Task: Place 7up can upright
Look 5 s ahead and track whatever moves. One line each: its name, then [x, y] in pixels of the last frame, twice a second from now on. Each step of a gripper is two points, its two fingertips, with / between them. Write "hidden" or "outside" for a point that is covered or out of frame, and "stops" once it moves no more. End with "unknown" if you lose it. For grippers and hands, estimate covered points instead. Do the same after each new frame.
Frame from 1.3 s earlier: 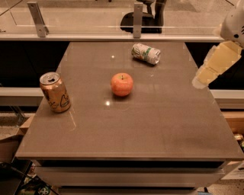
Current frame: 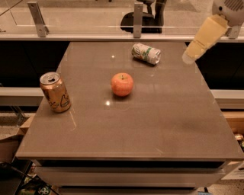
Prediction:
robot gripper: [186, 60]/[188, 55] [171, 46]/[174, 42] [163, 43]/[166, 39] [157, 46]/[162, 40] [156, 49]/[160, 44] [156, 53]/[160, 47] [152, 58]/[157, 49] [146, 62]/[153, 50] [141, 63]/[150, 50] [137, 65]/[148, 49] [133, 65]/[146, 48]

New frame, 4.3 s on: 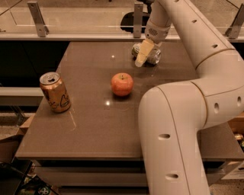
white and green 7up can: [146, 54] [146, 54] [143, 56] [142, 54] [143, 52] [145, 50] [147, 48] [151, 45] [155, 43] [155, 37] [154, 32]
robot gripper: [138, 65]/[149, 50] [135, 65]/[147, 48] [135, 62]/[142, 52] [134, 61]/[141, 50] [135, 58]/[142, 48] [137, 55]/[144, 46] [139, 53]/[146, 43] [141, 50]/[148, 40] [144, 48]/[150, 37] [144, 42]/[150, 30] [144, 37]/[150, 24]

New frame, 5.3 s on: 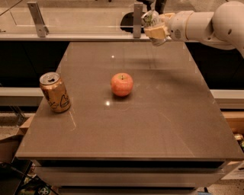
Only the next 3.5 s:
white and green 7up can: [154, 28] [153, 33] [152, 40] [151, 44] [149, 45] stops
robot gripper: [144, 33]/[149, 19] [144, 37]/[149, 24] [143, 43]/[149, 31] [143, 46]/[148, 35] [141, 46]/[146, 37] stops

